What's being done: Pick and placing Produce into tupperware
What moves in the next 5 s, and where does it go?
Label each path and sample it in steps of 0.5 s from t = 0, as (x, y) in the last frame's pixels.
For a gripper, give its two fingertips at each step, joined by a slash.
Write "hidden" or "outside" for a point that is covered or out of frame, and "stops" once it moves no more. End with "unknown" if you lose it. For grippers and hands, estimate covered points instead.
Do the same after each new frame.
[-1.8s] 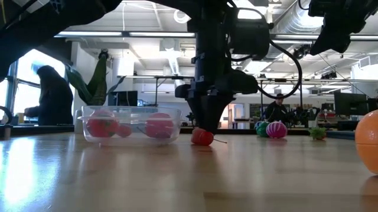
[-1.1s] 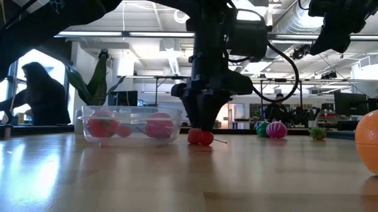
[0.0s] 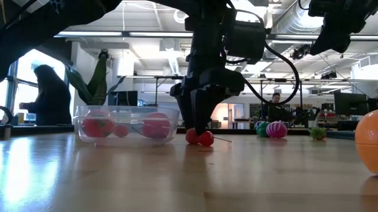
red strawberry: (194, 136) (194, 136) (194, 136) (195, 136) (195, 136) (196, 135) (193, 101) (172, 87) (142, 98) (132, 112) (129, 122)
robot's left gripper: (188, 133)/(197, 135) (187, 136)/(195, 138) (190, 137)/(198, 139) (193, 137)/(200, 139) (193, 137)/(199, 139) (194, 136)/(199, 138) (190, 103)/(196, 104) (171, 89)/(175, 89) (142, 98)/(146, 98) (129, 116)/(134, 116) (127, 125)/(131, 125)

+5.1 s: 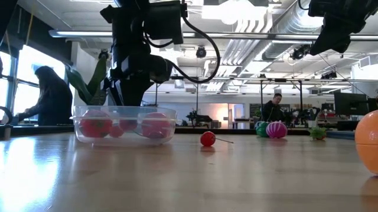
red cherry with stem: (208, 139) (208, 139) (208, 139) (208, 139) (208, 139) (208, 139) (208, 139) (208, 139) (206, 139) (218, 138) (214, 139)
robot's left gripper: (127, 125)/(131, 125) (128, 125)/(133, 125) (129, 125)/(136, 125) (146, 106)/(152, 104) (188, 94)/(189, 91) (205, 106)/(205, 104) (211, 120)/(211, 119) (209, 130)/(210, 131) (205, 137)/(207, 137) (204, 138)/(206, 139) (215, 137)/(217, 137)

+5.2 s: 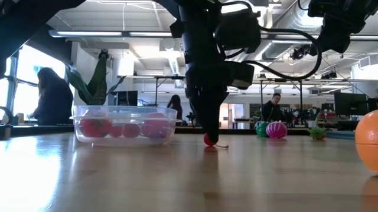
clear plastic container: (125, 125) (125, 125) (121, 125) (117, 125) (112, 125) (109, 125) stops
red strawberry: (131, 130) (131, 130) (127, 130) (124, 130) (120, 130) (117, 130) stops
red cherry with stem: (211, 139) (187, 138) (180, 137) (177, 137) stops
red tomato: (96, 125) (96, 125) (91, 125) (87, 125) (82, 125) (78, 125) stops
red apple: (155, 126) (155, 126) (153, 126) (150, 125) (147, 125) (143, 125) stops
robot's left gripper: (213, 142)/(214, 142) (208, 145)/(210, 146) (189, 143)/(191, 145) (183, 138)/(185, 140) (176, 137)/(178, 139) (173, 139)/(176, 141) stops

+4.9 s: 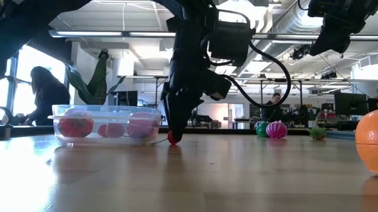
clear plastic container: (106, 125) (106, 125) (106, 125) (106, 125) (106, 125) (106, 125) (107, 125) (107, 125) (107, 125) (110, 125) (128, 125)
red strawberry: (115, 130) (115, 130) (115, 130) (115, 130) (115, 130) (115, 130) (115, 130) (115, 130) (115, 130) (118, 130) (133, 131)
red cherry with stem: (174, 137) (180, 117) (174, 86) (142, 79) (118, 102) (117, 117) (120, 120) (130, 131) (130, 131) (129, 131) (123, 131)
red tomato: (76, 125) (76, 125) (76, 125) (76, 125) (76, 125) (76, 125) (76, 125) (76, 125) (76, 125) (79, 125) (99, 125)
red apple: (141, 125) (141, 125) (141, 125) (141, 125) (141, 125) (141, 125) (141, 125) (142, 125) (142, 125) (145, 126) (161, 126)
robot's left gripper: (173, 139)/(175, 141) (182, 128)/(185, 129) (175, 87)/(178, 86) (141, 81)/(144, 80) (117, 107)/(119, 107) (117, 118)/(120, 117) (118, 118)/(122, 117) (117, 105)/(120, 104) (75, 91)/(77, 91) (56, 117)/(57, 117) (78, 128)/(79, 128)

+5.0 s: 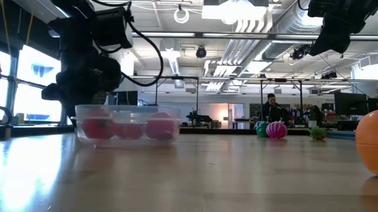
clear plastic container: (128, 125) (160, 126) (180, 127) stops
red strawberry: (133, 131) (162, 131) (180, 132) stops
red cherry with stem: (123, 131) (153, 131) (172, 132) stops
red tomato: (99, 125) (131, 125) (152, 125) stops
red apple: (161, 126) (192, 127) (210, 127) stops
robot's left gripper: (78, 128)/(79, 128) (110, 130)/(111, 129) (126, 129)/(127, 129) (136, 87)/(136, 86) (123, 52)/(123, 50) (122, 53)/(121, 52) stops
robot's right gripper: (311, 56)/(311, 56) (311, 56)/(311, 56) (311, 56)/(311, 56) (311, 56)/(311, 56) (311, 56)/(311, 56) (311, 56)/(311, 56) (311, 56)/(311, 56) (311, 56)/(311, 56) (277, 20)/(277, 20) (273, 21)/(273, 21) (262, 57)/(262, 57)

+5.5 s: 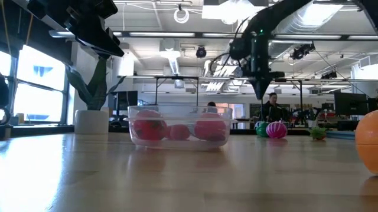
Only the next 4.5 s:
robot's right gripper: (259, 100)/(259, 100) (260, 114)/(265, 113) (254, 117)/(264, 115) (258, 132)/(270, 131) (257, 130)/(269, 131) (255, 123)/(268, 123) (259, 125)/(276, 123) (259, 132)/(278, 135) stops

